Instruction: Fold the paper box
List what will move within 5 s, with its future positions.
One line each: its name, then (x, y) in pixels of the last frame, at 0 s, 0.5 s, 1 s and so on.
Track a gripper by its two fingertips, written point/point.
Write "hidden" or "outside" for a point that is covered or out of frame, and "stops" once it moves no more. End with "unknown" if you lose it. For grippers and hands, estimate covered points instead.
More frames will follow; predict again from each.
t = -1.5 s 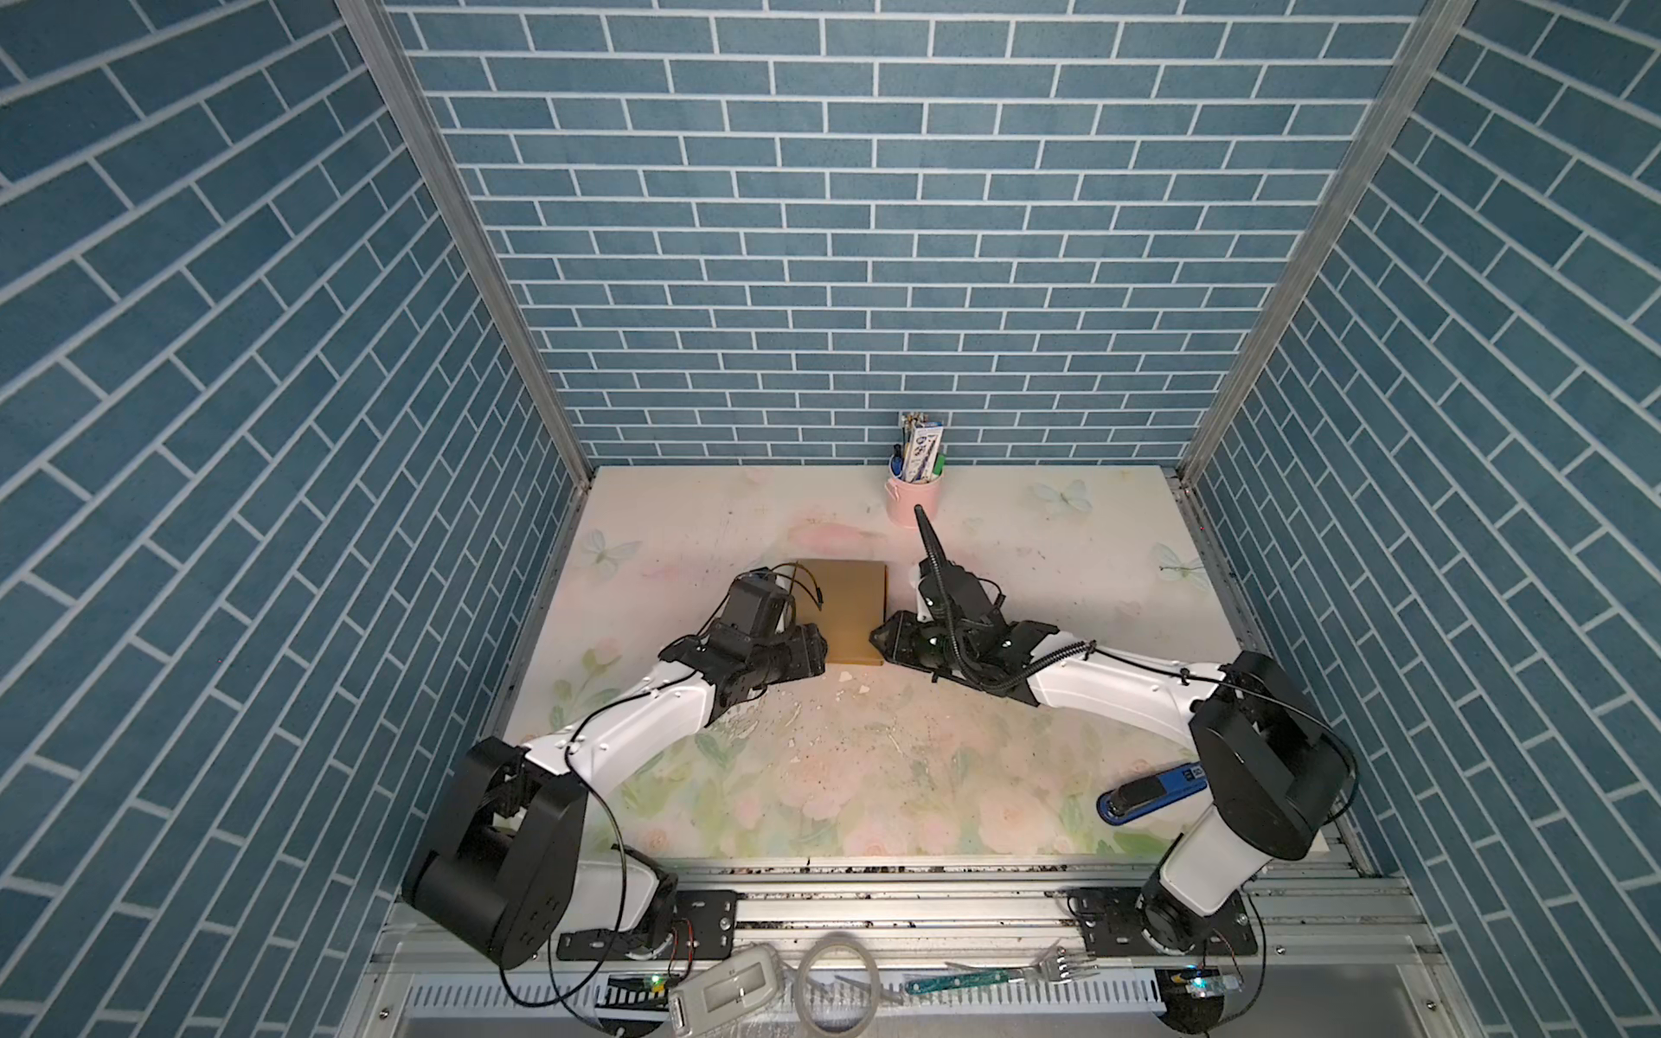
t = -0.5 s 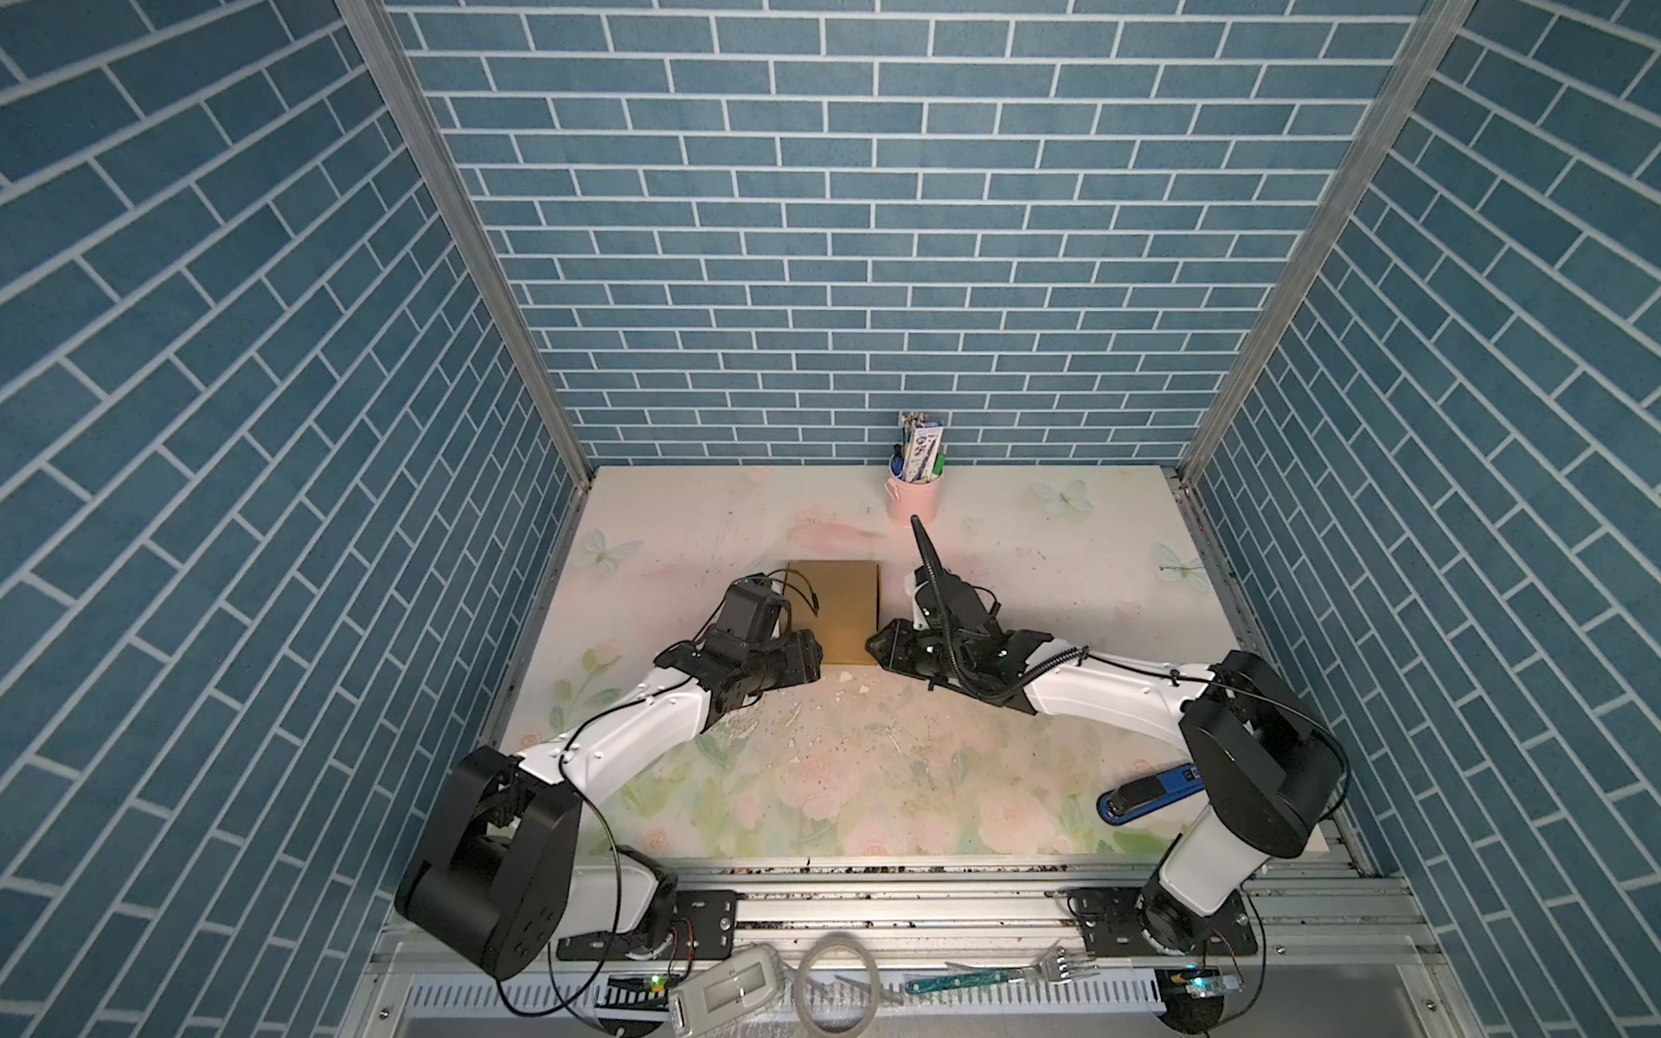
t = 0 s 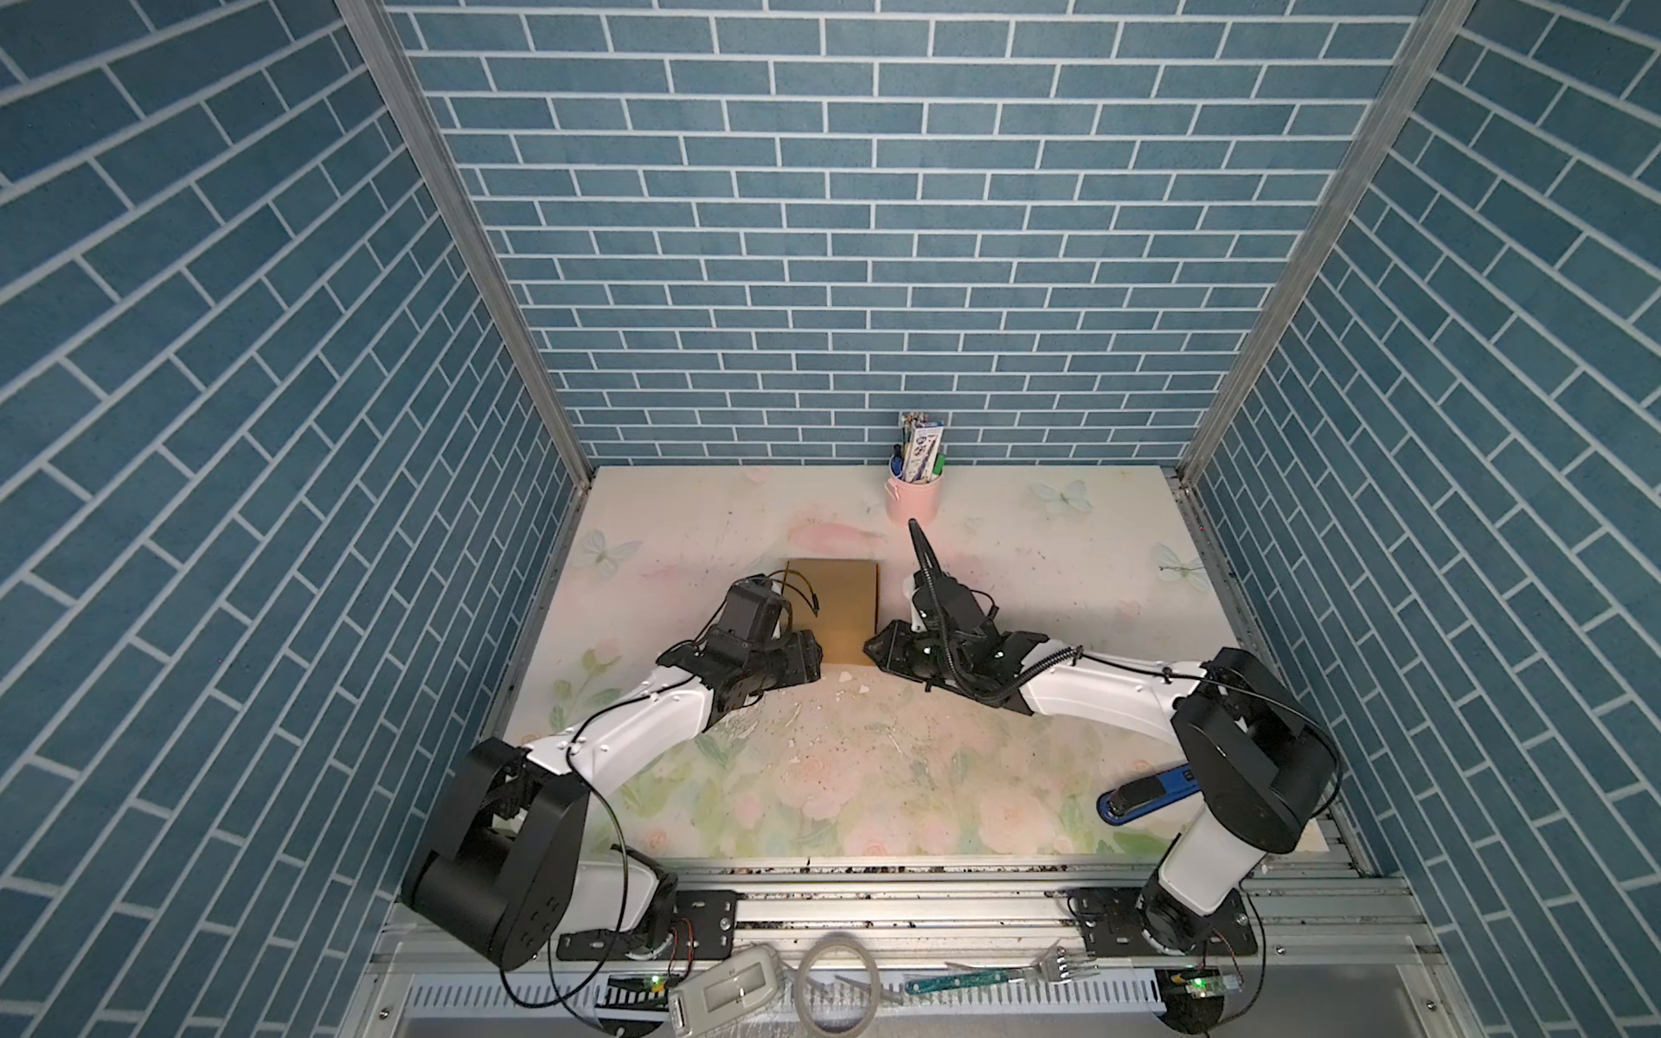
robot's left gripper: (780, 662)/(821, 654) (776, 661)/(818, 653) (766, 660)/(811, 650) (750, 659)/(794, 647) (750, 666)/(792, 653) (739, 640)/(782, 625) (746, 640)/(785, 622) (757, 651)/(793, 632) (776, 629)/(811, 612) (799, 614)/(835, 600) (783, 629)/(824, 615)
robot's right gripper: (864, 648)/(874, 652) (858, 652)/(868, 655) (856, 653)/(866, 656) (856, 654)/(868, 659) (868, 654)/(880, 658) (877, 643)/(890, 648) (886, 618)/(904, 625) (864, 631)/(884, 636) (856, 623)/(875, 628) (886, 611)/(906, 618) (898, 604)/(921, 611)

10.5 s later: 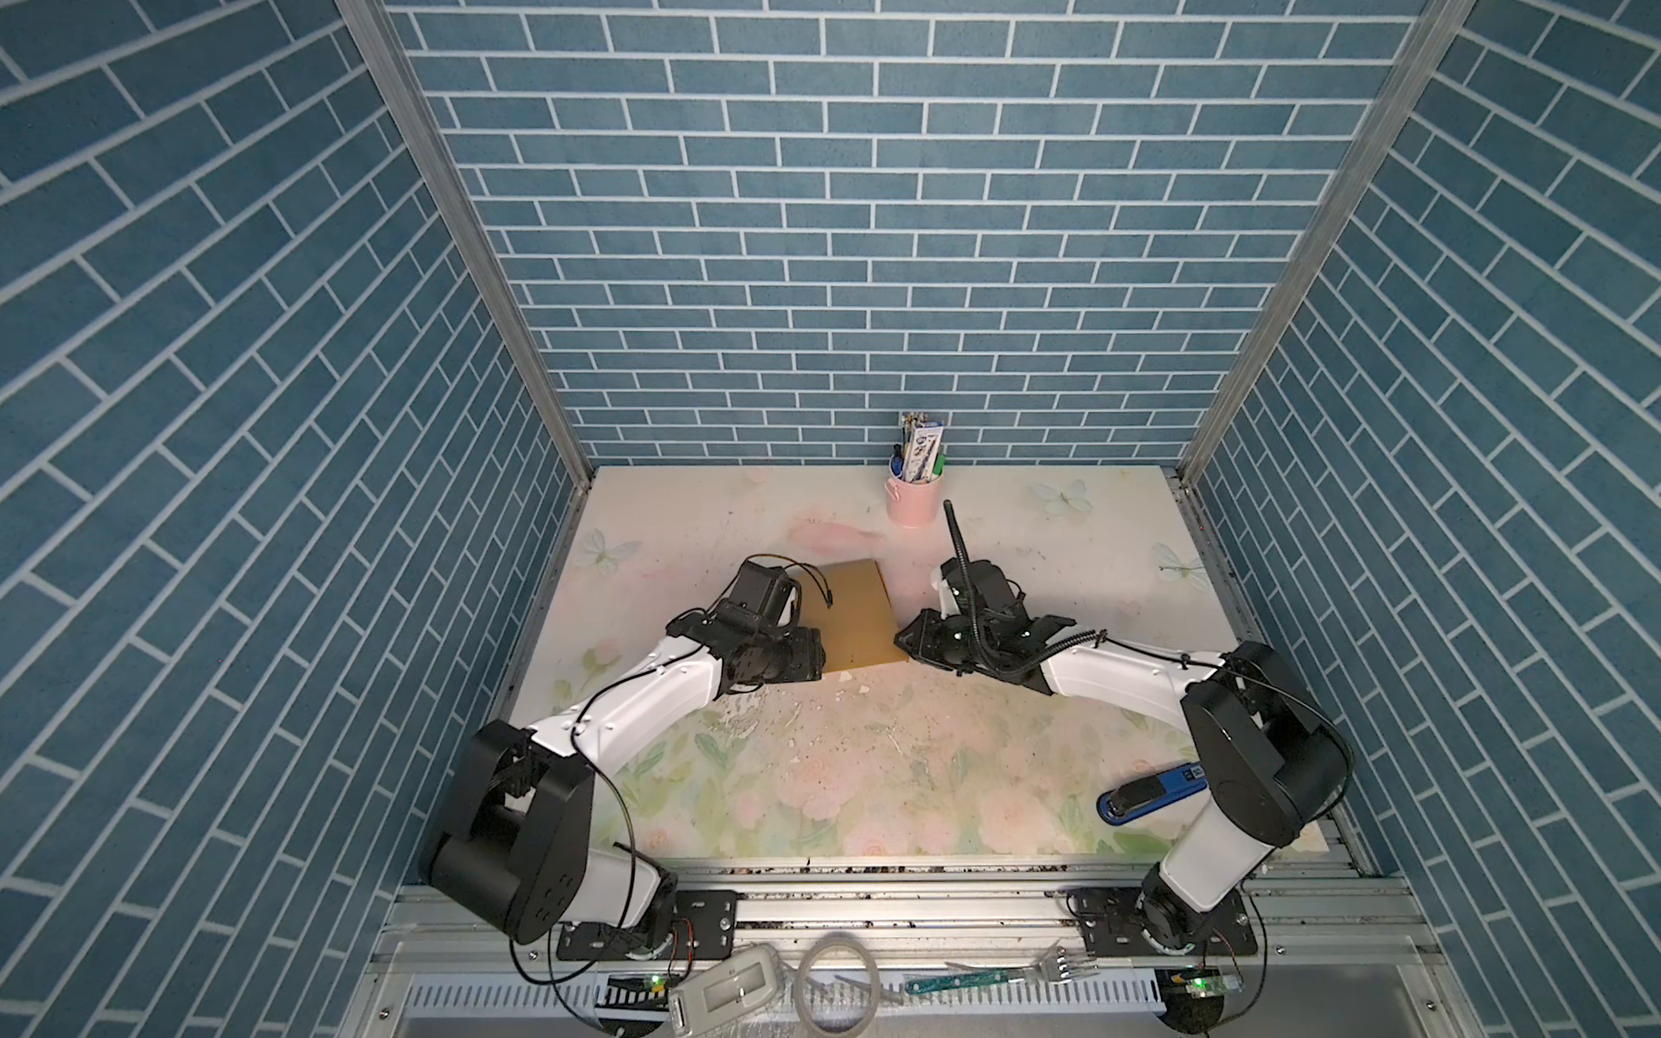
robot's left gripper: (783, 662)/(823, 659) (778, 663)/(814, 659) (776, 653)/(816, 646) (762, 661)/(803, 655) (757, 694)/(795, 689) (771, 609)/(811, 605) (777, 622)/(814, 618) (780, 635)/(816, 630) (774, 637)/(812, 631) (788, 663)/(825, 657) (803, 664)/(840, 660)

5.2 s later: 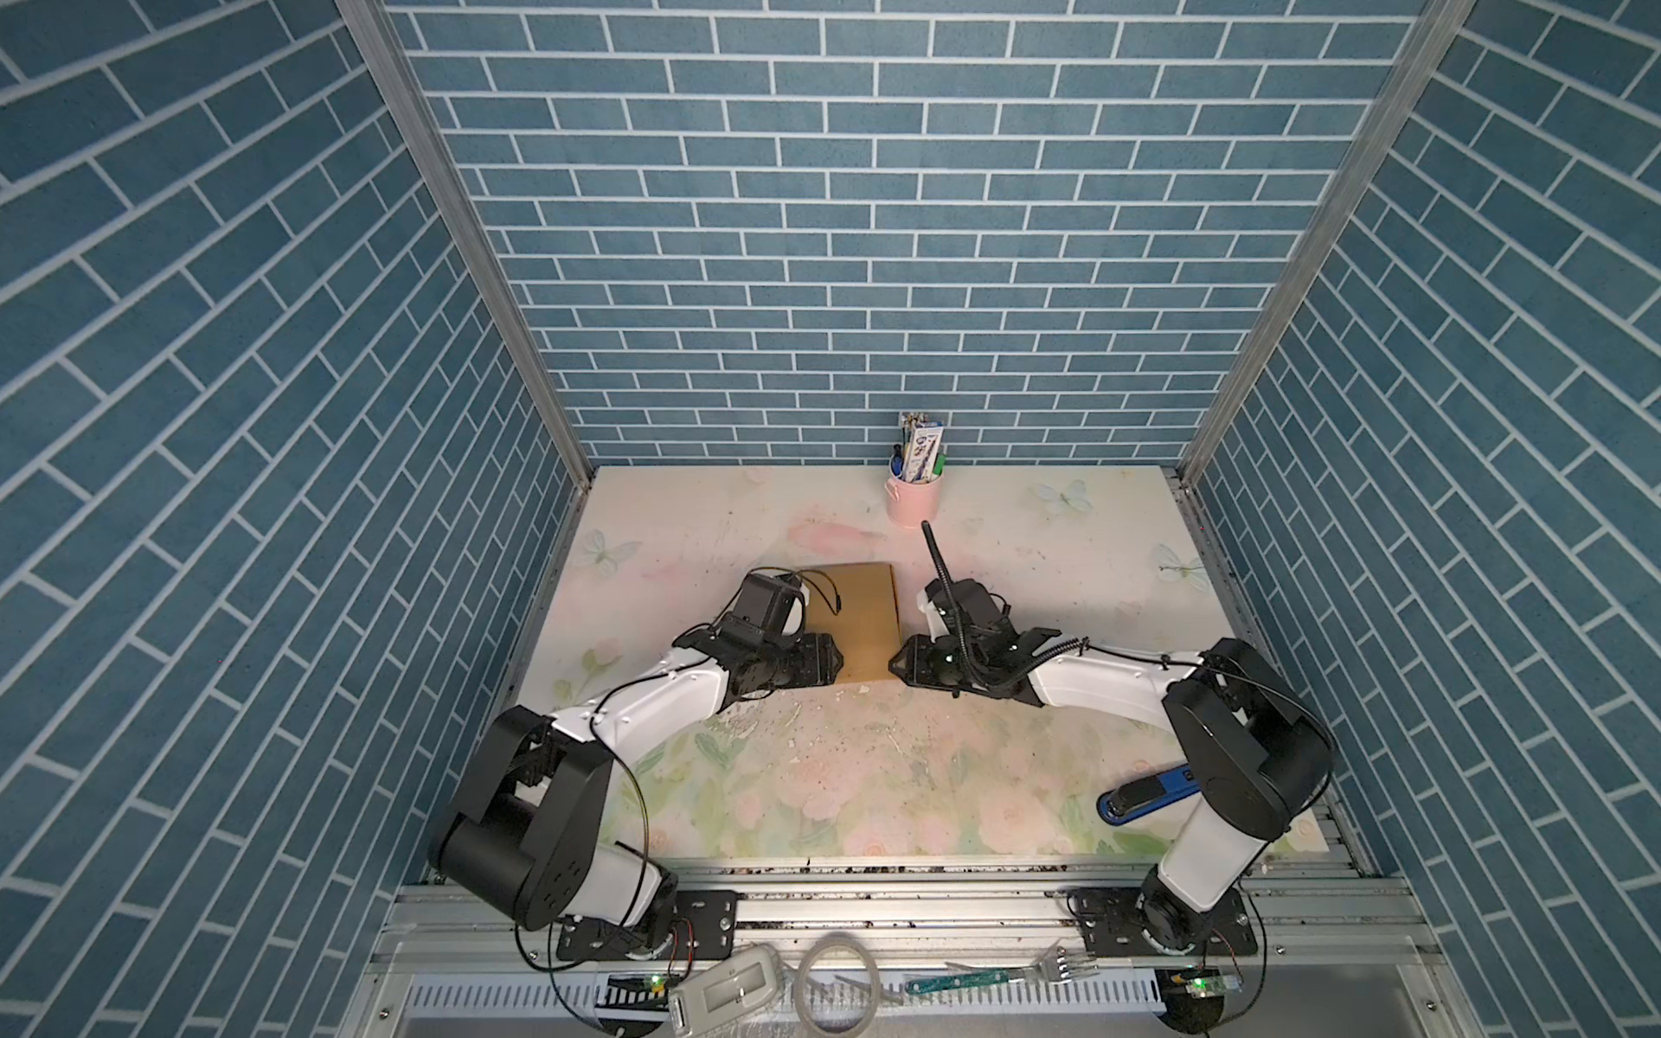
robot's left gripper: (806, 666)/(842, 662) (787, 667)/(827, 664) (796, 665)/(834, 664) (805, 665)/(843, 662) (819, 661)/(856, 660) (764, 648)/(803, 639) (751, 643)/(790, 633) (772, 645)/(811, 637) (776, 658)/(814, 650) (815, 676)/(852, 668) (819, 683)/(856, 676)
robot's right gripper: (889, 667)/(904, 669) (890, 667)/(907, 669) (889, 661)/(903, 663) (891, 660)/(902, 662) (883, 660)/(897, 663) (897, 645)/(916, 650) (904, 623)/(923, 628) (906, 624)/(926, 629) (932, 632)/(954, 636) (922, 643)/(942, 645) (914, 653)/(934, 655)

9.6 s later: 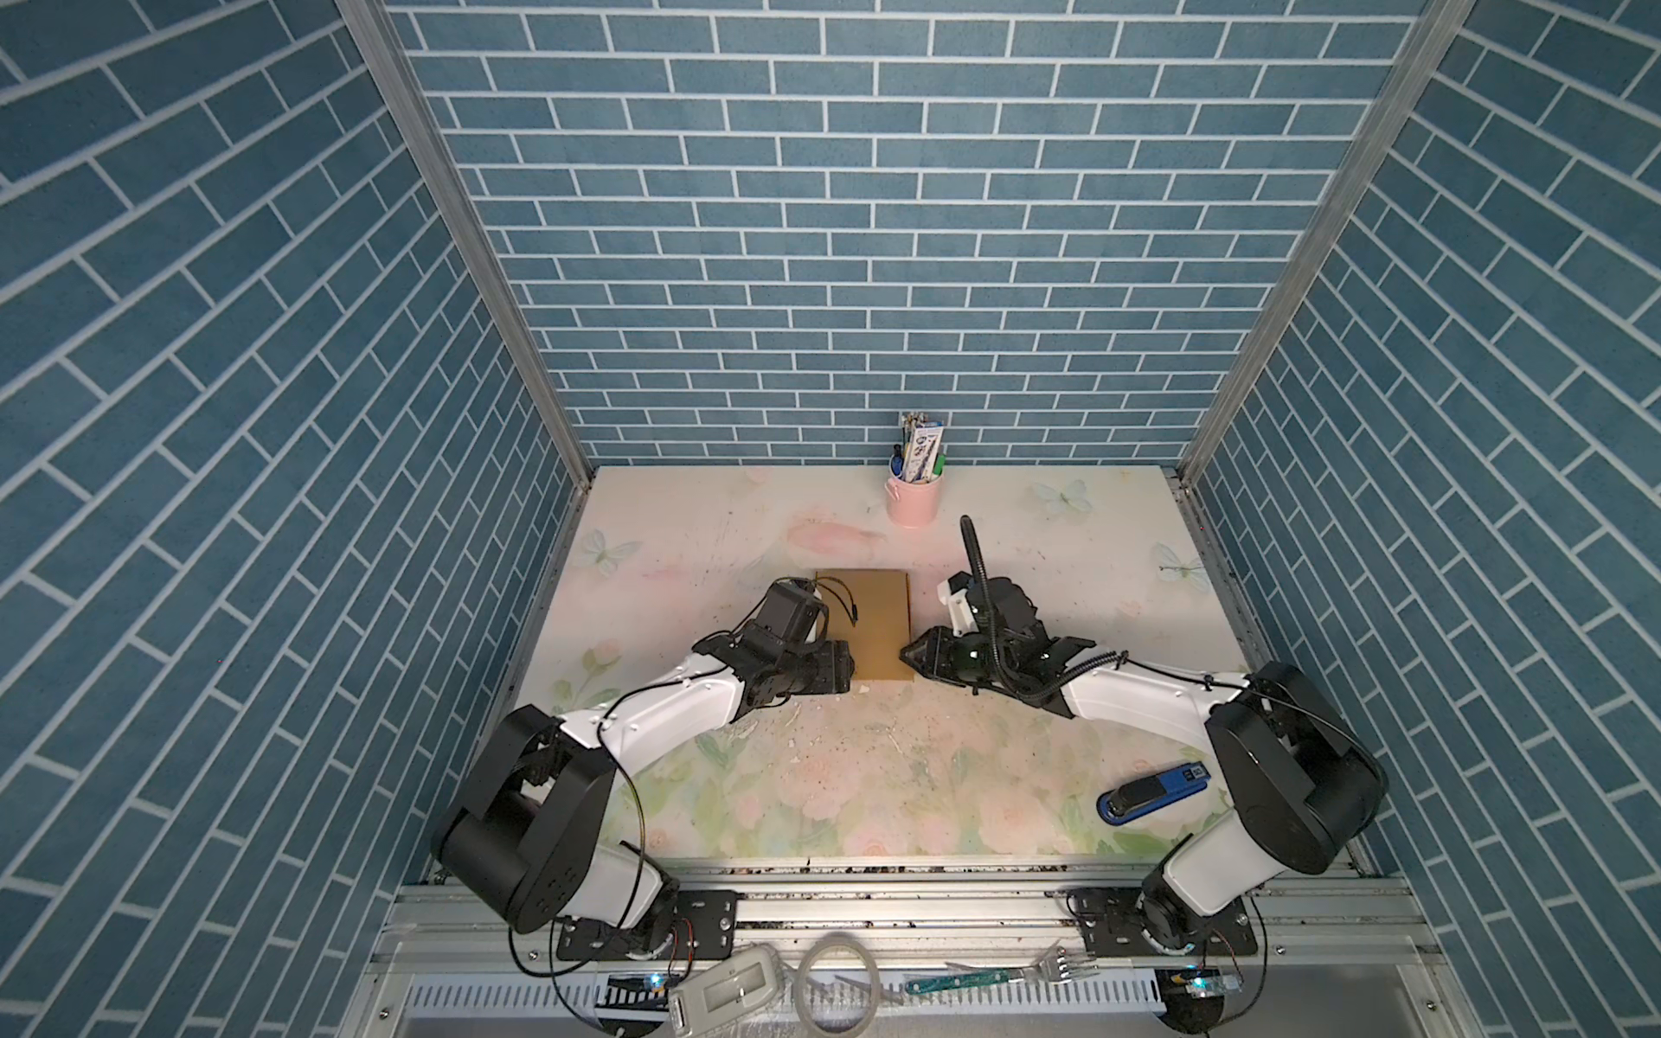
robot's left gripper: (808, 669)/(852, 667) (772, 643)/(814, 631) (759, 658)/(799, 642) (770, 657)/(809, 644) (772, 655)/(812, 643) (771, 661)/(811, 649) (775, 668)/(816, 657) (774, 678)/(815, 668) (763, 663)/(804, 652) (779, 656)/(816, 645) (799, 662)/(835, 651)

